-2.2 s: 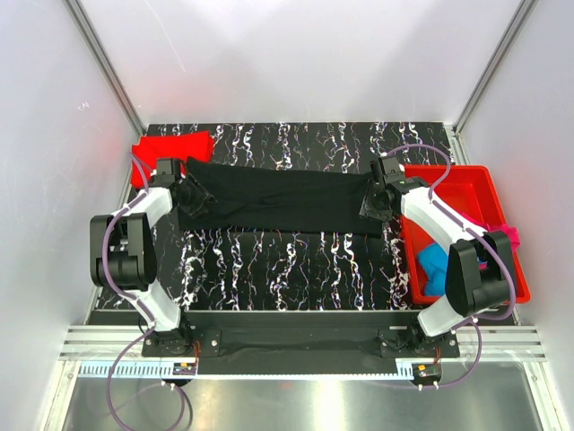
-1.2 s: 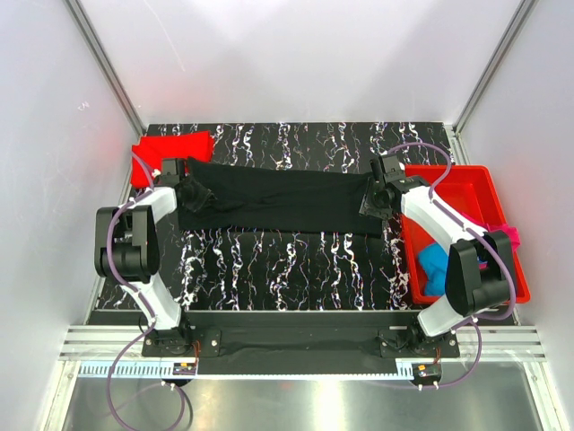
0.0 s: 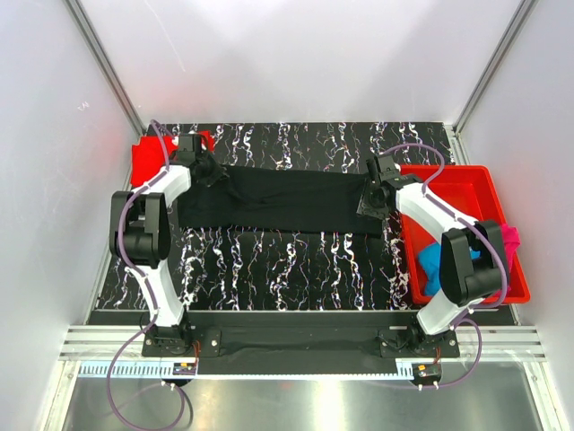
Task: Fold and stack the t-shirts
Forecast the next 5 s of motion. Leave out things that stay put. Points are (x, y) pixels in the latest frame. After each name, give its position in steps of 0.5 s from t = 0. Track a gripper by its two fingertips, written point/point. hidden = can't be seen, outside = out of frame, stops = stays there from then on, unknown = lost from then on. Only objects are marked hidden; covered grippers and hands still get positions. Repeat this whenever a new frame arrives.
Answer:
left gripper: (224, 181)/(230, 176) (226, 181)/(231, 176) (227, 183)/(232, 178) (229, 188)/(234, 183) (233, 193)/(239, 188) (243, 190)/(248, 182) (220, 201)/(227, 192) (186, 230)/(197, 218) (181, 232)/(192, 219) (175, 230)/(185, 215) (174, 227)/(184, 212)
right gripper: (357, 213)/(378, 219) (357, 211)/(378, 217) (357, 210)/(378, 217) (357, 210)/(378, 216) (358, 211)/(378, 216) (356, 211)/(377, 217) (355, 219)/(375, 225) (354, 232)/(375, 237) (355, 233)/(375, 237) (356, 233)/(376, 238) (356, 225)/(376, 230)

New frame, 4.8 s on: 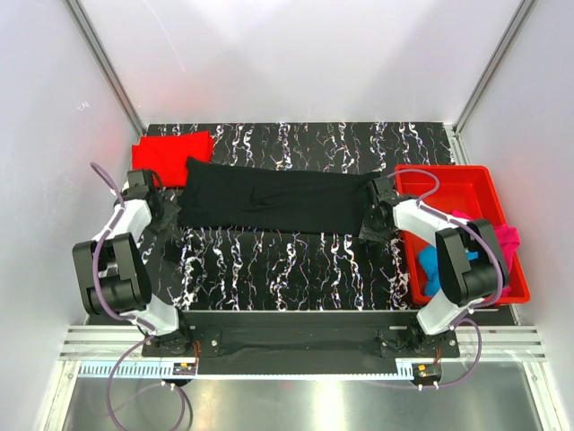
black t-shirt: (278, 198) (278, 198) (278, 198) (295, 214) (299, 218) (299, 218) (301, 218) (303, 217) (317, 203) stops
left gripper: (170, 224)/(180, 209) (182, 231)/(191, 216) (180, 225)/(187, 214) (191, 210)/(197, 200) (196, 203)/(203, 193) (197, 203)/(204, 195) (206, 195)/(212, 186) (209, 189)/(215, 181) (229, 167)/(234, 161) (221, 154)/(226, 146) (232, 156)/(237, 148)
right gripper: (360, 238)/(379, 243) (350, 199)/(370, 203) (348, 200)/(369, 205) (359, 231)/(379, 239) (353, 219)/(371, 226) (317, 183)/(332, 185) (319, 191)/(332, 190) (322, 192)/(332, 191) (346, 183)/(356, 184) (349, 180)/(359, 182) (352, 180)/(364, 183)

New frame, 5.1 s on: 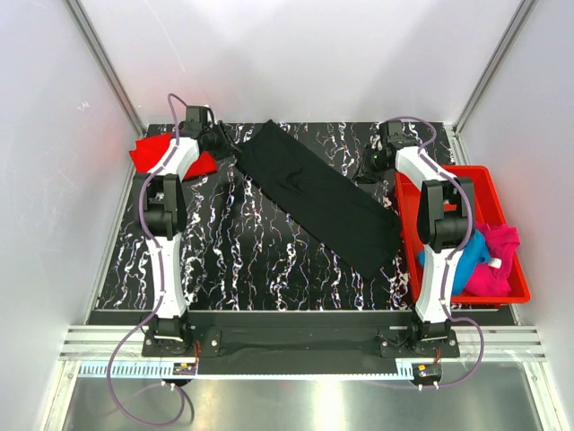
black t-shirt: (317, 199) (317, 199) (317, 199) (317, 199) (317, 199) (317, 199) (311, 201) (307, 203) (309, 202) (308, 201) (298, 205)
left gripper: (235, 156)/(240, 149) (222, 157)/(227, 149) (230, 150)/(237, 142) (250, 152)/(259, 145) (239, 158)/(247, 149) (223, 151)/(232, 142) (227, 173)/(235, 164) (239, 187)/(246, 177) (246, 178)/(253, 169) (248, 172)/(254, 166) (242, 171)/(248, 165)
right gripper: (353, 181)/(365, 183) (352, 178)/(365, 181) (345, 193)/(359, 195) (336, 217)/(353, 215) (343, 217)/(359, 215) (347, 234)/(362, 232) (331, 246)/(347, 247) (318, 241)/(335, 244) (325, 224)/(342, 227) (351, 218)/(366, 222) (341, 231)/(356, 234)

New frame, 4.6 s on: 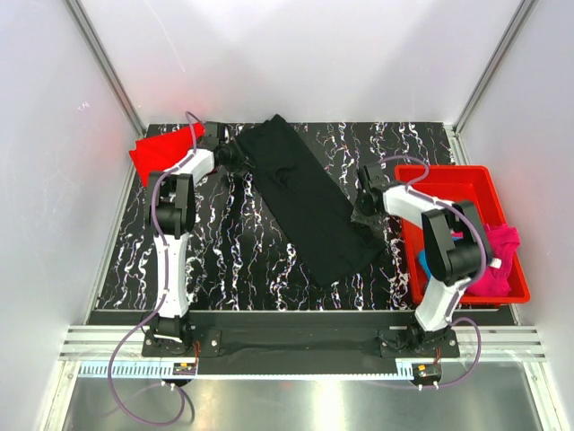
black t-shirt: (308, 201) (296, 206) (285, 211) (283, 213) (285, 215) (286, 217) (286, 218) (287, 219) (287, 219) (286, 221) (284, 214)
left gripper: (248, 171)/(254, 165) (242, 171)/(247, 165) (235, 171)/(241, 164) (241, 200)/(248, 194) (251, 238)/(260, 232) (261, 276)/(271, 270) (262, 285)/(272, 280) (261, 290)/(271, 284) (260, 296)/(269, 292) (255, 299)/(264, 296) (250, 285)/(258, 282)
right gripper: (352, 221)/(367, 225) (339, 233)/(354, 236) (327, 244)/(342, 246) (328, 257)/(342, 258) (333, 269)/(346, 271) (337, 282)/(349, 283) (339, 284)/(350, 287) (339, 285)/(350, 288) (340, 286)/(350, 288) (340, 288)/(350, 291) (333, 272)/(342, 275)

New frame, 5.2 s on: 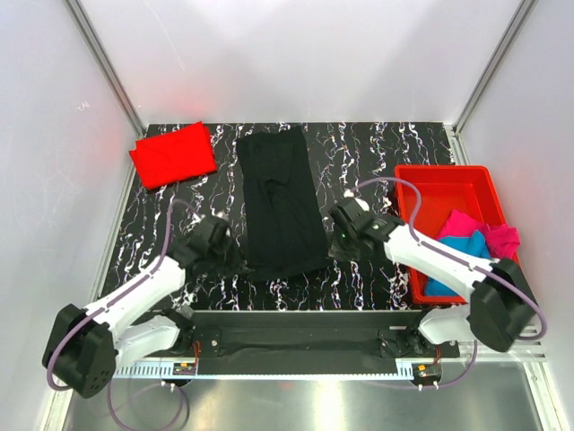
black t-shirt: (282, 206) (280, 189) (278, 184) (277, 181) stops
left gripper: (248, 273)/(254, 269) (242, 217)/(248, 214) (240, 197)/(246, 194) (239, 191)/(244, 188) (236, 183)/(242, 180) (228, 176)/(236, 169) (242, 189)/(247, 186) (245, 188)/(250, 185) (234, 175)/(240, 170) (235, 182)/(243, 175) (227, 179)/(234, 171)
right gripper: (327, 257)/(335, 260) (318, 195)/(326, 198) (313, 181)/(321, 183) (311, 176)/(319, 179) (310, 171)/(318, 174) (311, 168)/(322, 171) (313, 180)/(321, 182) (308, 175)/(317, 176) stops

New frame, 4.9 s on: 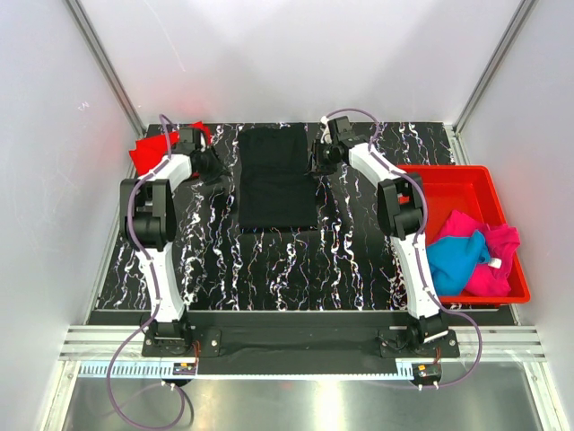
black t-shirt: (276, 178) (276, 178) (276, 178) (274, 177) (268, 176) (265, 176) stops
left gripper: (223, 181)/(231, 173) (242, 170)/(252, 164) (239, 171)/(249, 165) (234, 171)/(242, 165) (237, 176)/(244, 171) (235, 190)/(242, 186) (228, 210)/(235, 207) (223, 224)/(231, 220) (219, 224)/(229, 217) (221, 230)/(231, 222) (222, 232)/(230, 226)
right gripper: (305, 174)/(317, 175) (304, 173)/(317, 175) (303, 173)/(317, 175) (303, 173)/(317, 175) (304, 173)/(317, 176) (303, 185)/(316, 189) (300, 205)/(312, 210) (297, 220)/(310, 224) (295, 219)/(308, 224) (296, 222)/(307, 225) (298, 225)/(307, 227)

